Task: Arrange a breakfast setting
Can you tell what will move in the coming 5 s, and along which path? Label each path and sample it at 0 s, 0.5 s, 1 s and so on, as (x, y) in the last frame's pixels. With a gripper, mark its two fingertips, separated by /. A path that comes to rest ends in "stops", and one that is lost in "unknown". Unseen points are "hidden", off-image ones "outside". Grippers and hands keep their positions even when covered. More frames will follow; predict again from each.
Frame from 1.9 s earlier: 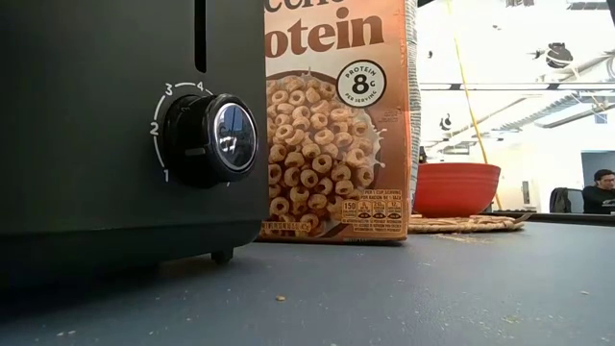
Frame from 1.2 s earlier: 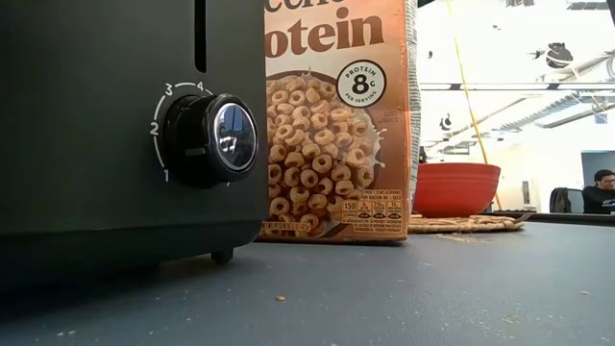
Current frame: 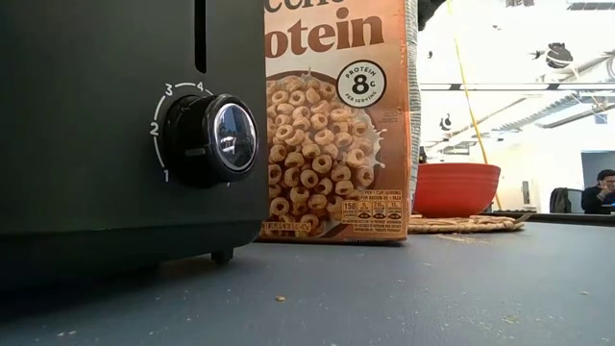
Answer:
robot's right gripper: (381, 52)/(380, 54) (386, 88)/(386, 88) (380, 140)/(382, 141) (383, 165)/(386, 165) (383, 183)/(386, 183) (384, 183)/(387, 183) (385, 185)/(389, 185) (384, 185)/(388, 185) (384, 178)/(388, 177) (383, 126)/(390, 129) (397, 63)/(407, 85)

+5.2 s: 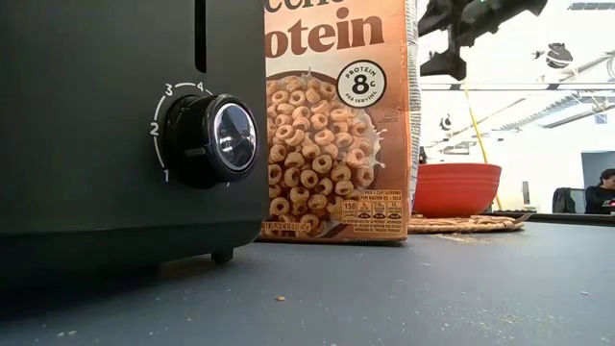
robot's right gripper: (407, 40)/(413, 72) (477, 35)/(480, 76) (573, 38)/(585, 82) outside outside outside outside outside outside outside outside

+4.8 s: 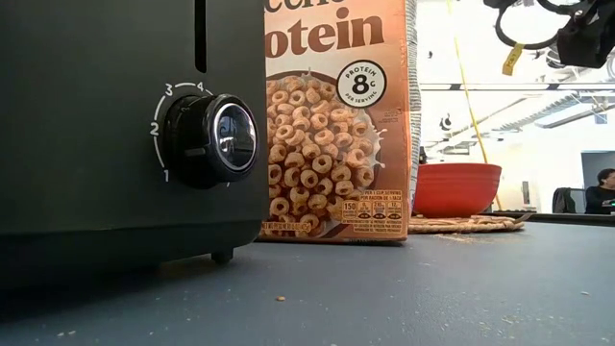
wooden spoon: hidden hidden hidden hidden hidden (605, 114) (588, 108) (541, 111) (487, 103) (481, 136) (495, 170)
robot's right gripper: outside outside outside outside outside outside outside outside (507, 77)/(509, 78) (498, 125)/(500, 126) (511, 154)/(513, 155)

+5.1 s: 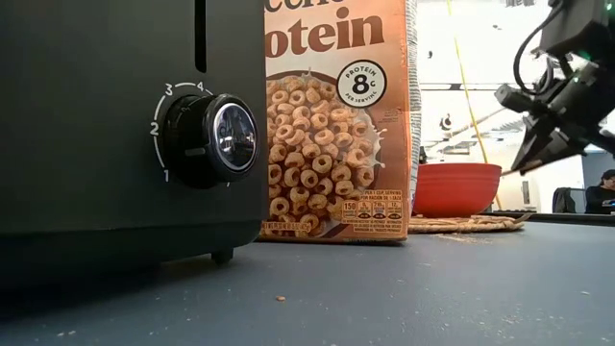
wooden spoon: (498, 176) (503, 207) (504, 213) (504, 213) (509, 216) (513, 218) (516, 219) (518, 219) (518, 219) (519, 219) (523, 220)
robot's right gripper: (513, 163)/(515, 165) (512, 198)/(514, 200) (513, 211)/(516, 214) (514, 213)/(518, 215) (511, 212)/(525, 220) (514, 214)/(530, 223) (538, 227)/(547, 231) (567, 234)/(567, 234) (524, 208)/(524, 208) (531, 218)/(532, 219) (556, 232)/(556, 232)

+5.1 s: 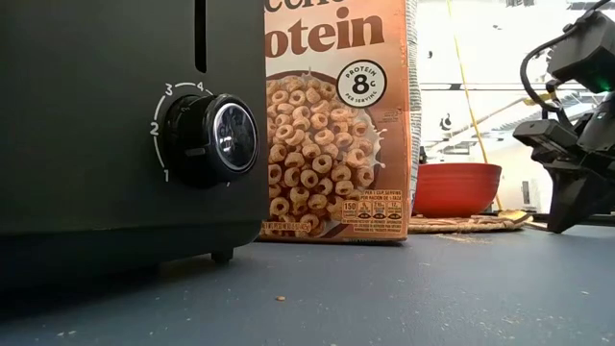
robot's left gripper: (304, 94)/(315, 75) (304, 94)/(315, 75) (304, 94)/(315, 75) (304, 87)/(313, 70) (250, 41)/(254, 22) outside (147, 33)/(129, 3) (172, 67)/(159, 41) (182, 86)/(171, 63) (183, 98)/(175, 78) (182, 100)/(175, 81)
robot's right gripper: (559, 233)/(559, 233) (563, 226)/(563, 226) (554, 211)/(554, 211) (519, 157)/(519, 157) (493, 79)/(493, 79) (498, 35)/(498, 35) (506, 29)/(506, 29) (509, 28)/(509, 28) (509, 27)/(509, 27) (506, 35)/(506, 35) (489, 42)/(489, 42)

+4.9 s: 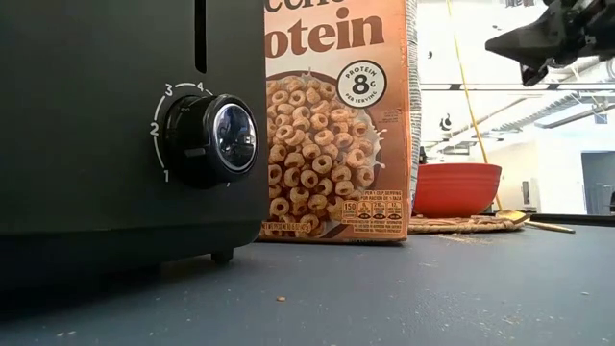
robot's left gripper: (182, 100)/(175, 81) (182, 100)/(175, 81) (182, 101)/(175, 81) (182, 100)/(175, 81) (183, 100)/(174, 80) (179, 89)/(158, 65) stops
robot's right gripper: (490, 44)/(490, 44) (483, 65)/(483, 65) (485, 78)/(485, 78) (493, 91)/(493, 91) (491, 80)/(491, 80) stops

